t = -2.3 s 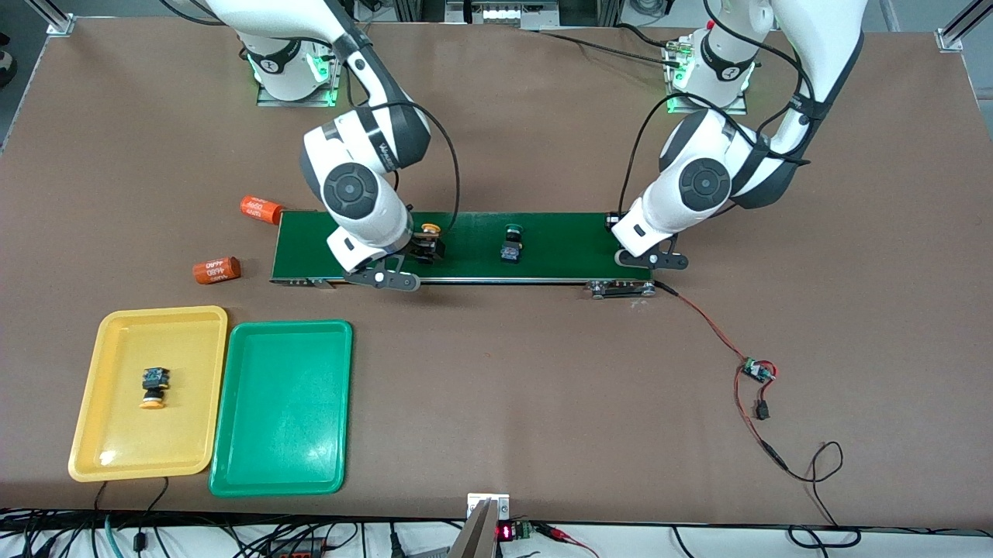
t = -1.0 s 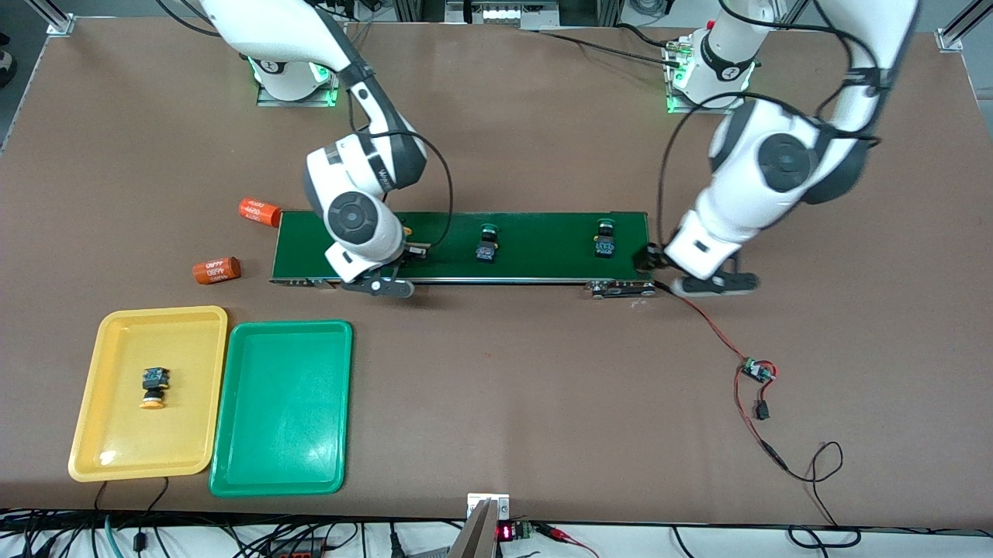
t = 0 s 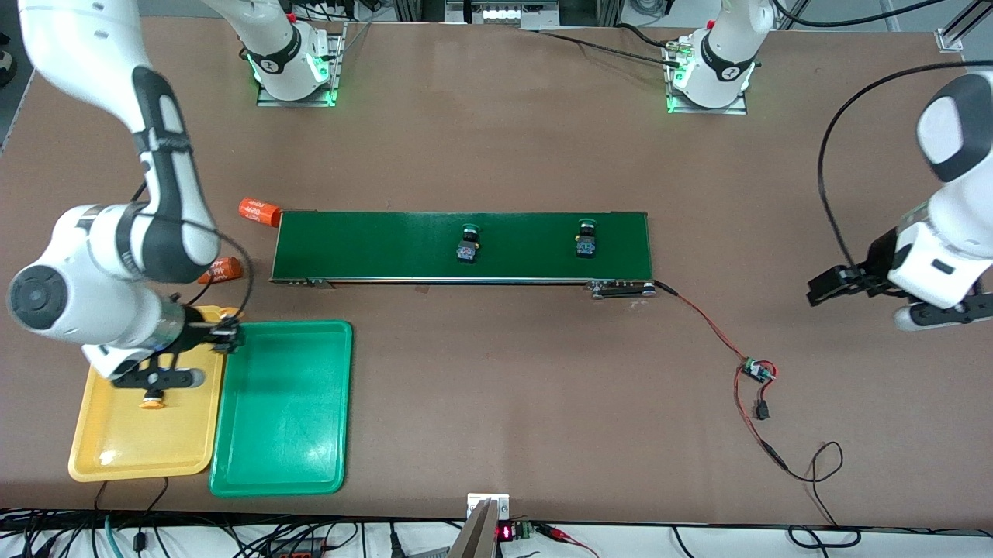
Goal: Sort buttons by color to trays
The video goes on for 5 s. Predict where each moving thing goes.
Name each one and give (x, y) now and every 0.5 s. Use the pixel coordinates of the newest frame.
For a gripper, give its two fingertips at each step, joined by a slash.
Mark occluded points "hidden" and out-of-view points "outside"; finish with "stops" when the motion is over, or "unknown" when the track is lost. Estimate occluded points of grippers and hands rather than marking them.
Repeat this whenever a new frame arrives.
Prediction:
yellow-capped push button: (227, 330) (187, 370) (191, 378) stops
green-capped push button: (469, 243) (459, 243) (449, 243) (439, 243) (430, 243) (421, 243) (411, 243) (401, 243) (392, 243) (383, 243) (373, 243)
green-capped push button: (586, 239) (577, 239) (567, 239) (557, 239) (548, 239) (539, 239) (528, 239) (519, 239) (510, 239) (501, 239) (490, 239)
robot's left gripper: (813, 299)/(866, 291) (854, 273)/(914, 267) (847, 276)/(906, 272) (864, 269)/(925, 265) (860, 245)/(921, 241) (858, 237)/(920, 234) (866, 237)/(928, 233) (880, 237)/(940, 232) (875, 236)/(936, 232) stops
robot's right gripper: (217, 341)/(237, 341) (178, 377)/(197, 376) (176, 382)/(202, 380) (168, 369)/(212, 366) (156, 289)/(204, 288) (152, 212)/(200, 212) (227, 197)/(272, 201) (302, 208)/(344, 217) (336, 216)/(376, 224) (356, 228)/(395, 236) (361, 244)/(390, 250)

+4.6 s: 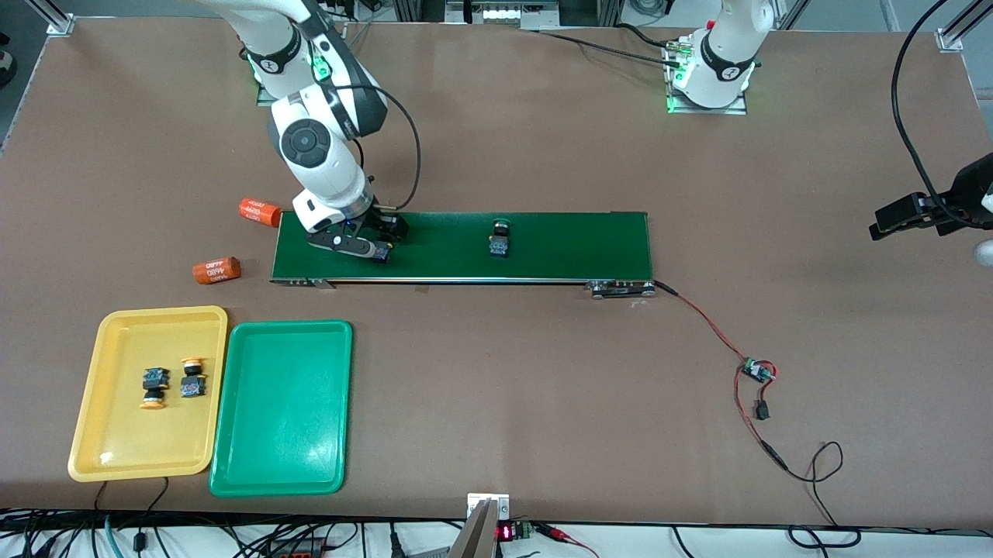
green-capped push button: (382, 243) (372, 243) (344, 273) (294, 340) (263, 369) (268, 371) (273, 372) stops
green-capped push button: (500, 239) (489, 239) (480, 239) (471, 239) (462, 239) (453, 239) (443, 239) (434, 239) (425, 239) (415, 239) (400, 247)
robot's right gripper: (357, 230)/(396, 239) (362, 246)/(387, 251) (339, 276)/(357, 278) (287, 345)/(305, 347) (252, 371)/(274, 372) (254, 367)/(289, 369) (290, 310)/(329, 315) (346, 246)/(388, 254) (378, 229)/(418, 238) (391, 239)/(428, 245) (392, 252)/(410, 254)

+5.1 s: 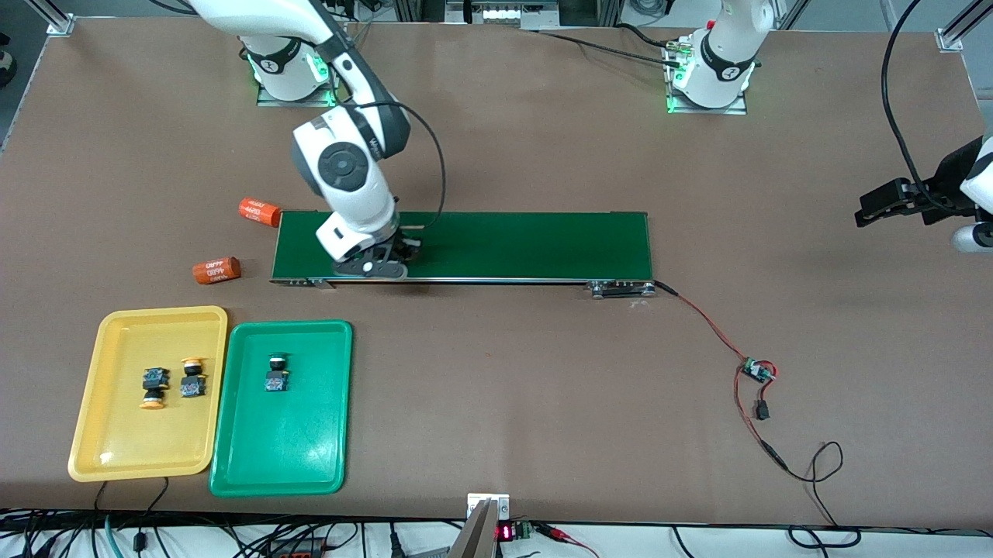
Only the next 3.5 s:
green-capped push button: (396, 250) (322, 320) (317, 337) (313, 353) (310, 366) stops
robot's right gripper: (382, 261)/(400, 263) (311, 325)/(331, 326) (296, 365)/(315, 365) (275, 370)/(311, 370) (213, 345)/(262, 346) (143, 251)/(203, 252) (112, 198)/(172, 198) (116, 198)/(175, 198)

